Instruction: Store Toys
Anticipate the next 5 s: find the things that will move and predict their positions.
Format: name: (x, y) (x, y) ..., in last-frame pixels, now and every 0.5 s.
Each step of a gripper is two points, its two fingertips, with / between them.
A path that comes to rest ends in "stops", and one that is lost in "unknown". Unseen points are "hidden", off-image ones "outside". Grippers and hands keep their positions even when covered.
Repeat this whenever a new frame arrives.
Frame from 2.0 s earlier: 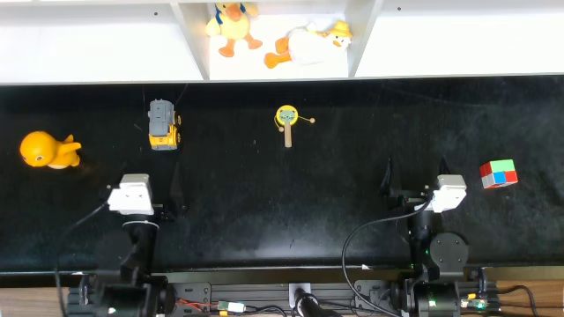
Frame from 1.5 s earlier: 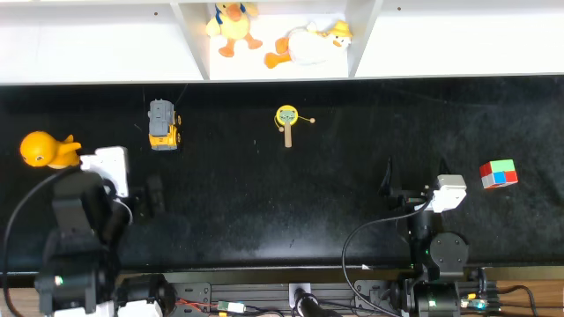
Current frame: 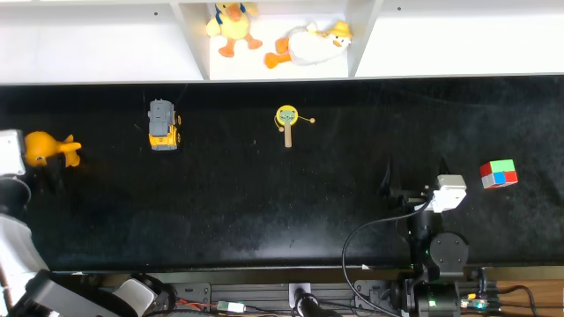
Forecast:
orange dinosaur toy: (49, 150) (49, 150) (47, 149) (45, 142) (43, 110) (40, 78) (39, 51) (40, 50) (44, 52) stops
robot's left gripper: (13, 162)/(61, 155) (11, 160)/(58, 154) (27, 157)/(51, 153) (28, 151)/(36, 150) (31, 122)/(37, 121) (18, 87)/(22, 85) (26, 53)/(31, 52) (26, 56)/(31, 55) (29, 55)/(34, 53) (30, 56)/(42, 52) (23, 58)/(47, 49)

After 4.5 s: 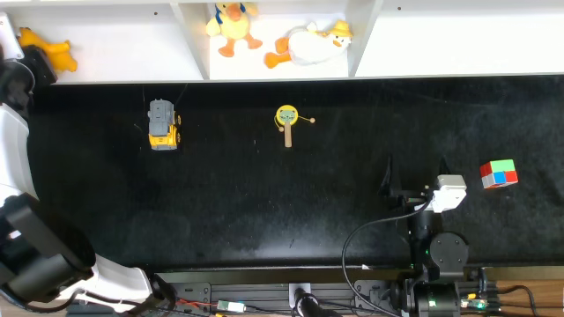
yellow and grey toy truck: (163, 125) (163, 125) (163, 125) (163, 125) (163, 125) (163, 125) (163, 125) (163, 125) (162, 124) (162, 132) (161, 145)
robot's left gripper: (30, 56)/(42, 52) (23, 58)/(47, 49) (18, 58)/(63, 44) (28, 75)/(72, 61) (40, 108)/(86, 95) (118, 132)/(162, 131) (138, 137)/(178, 136) (143, 130)/(176, 129) (150, 128)/(168, 127) (149, 138)/(168, 138) (149, 151)/(167, 151)

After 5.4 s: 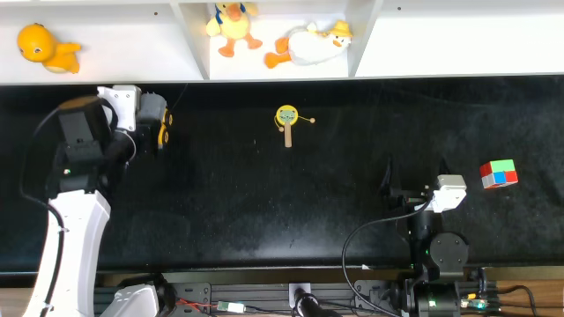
yellow and grey toy truck: (151, 121) (143, 80) (146, 46) stops
robot's left gripper: (136, 123)/(157, 123) (127, 76)/(148, 77) (132, 44)/(152, 45) (124, 47)/(166, 48) (129, 92)/(172, 94) (115, 105)/(165, 110) (140, 138)/(191, 150) (134, 161)/(183, 165) stops
robot's right gripper: (394, 157)/(442, 158) (394, 157)/(442, 158) (394, 157)/(442, 158) (394, 157)/(442, 158) (394, 157)/(442, 158) (394, 157)/(442, 158) (394, 157)/(442, 158) (394, 157)/(442, 158) (394, 157)/(442, 158) (399, 155)/(447, 160) (341, 156)/(389, 152)

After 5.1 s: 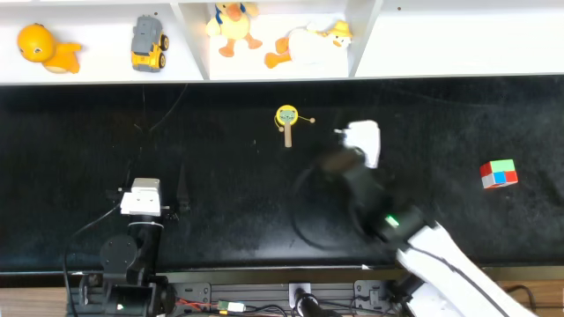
robot's right gripper: (329, 157)/(376, 151) (275, 131)/(319, 123) (266, 132)/(306, 129) (277, 128)/(301, 128) (278, 127)/(304, 127) (279, 129)/(294, 129) (281, 131)/(290, 130) (287, 139)/(297, 139) (322, 148)/(332, 149) (384, 143)/(395, 145) (404, 111)/(415, 113)

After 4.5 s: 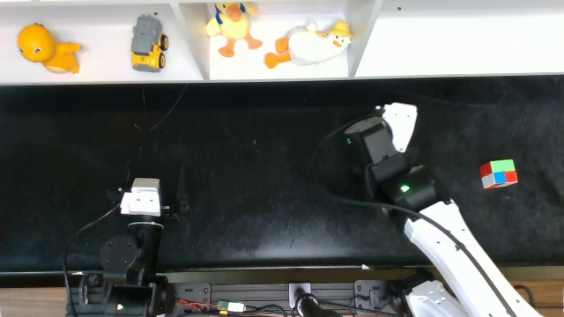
robot's right gripper: (384, 143)/(395, 145) (404, 111)/(415, 113) (407, 69)/(417, 71) (399, 57)/(409, 58) (399, 44)/(409, 46) (391, 41)/(400, 43) (389, 41)/(401, 43) (387, 50)/(402, 52) (411, 80)/(429, 84) (407, 161)/(454, 170) (408, 152)/(455, 161)

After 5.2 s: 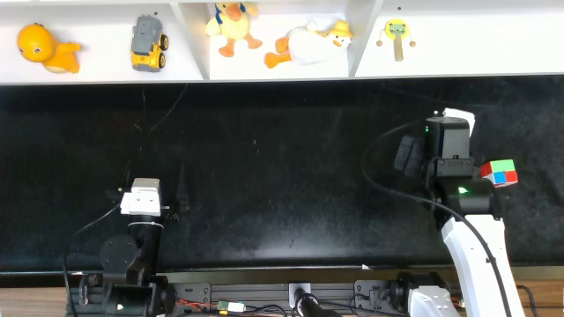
multicoloured puzzle cube: (499, 173) (499, 173) (499, 173) (499, 173) (499, 173) (499, 174) (498, 174) (498, 174) (497, 168) (496, 161) (494, 154)
robot's right gripper: (415, 149)/(463, 160) (485, 182)/(538, 188) (474, 195)/(518, 190) (487, 193)/(532, 192) (482, 191)/(524, 192) (488, 181)/(532, 182) (482, 176)/(525, 177) (486, 178)/(525, 180) (492, 179)/(522, 181) (496, 179)/(518, 181) (492, 159)/(515, 159)

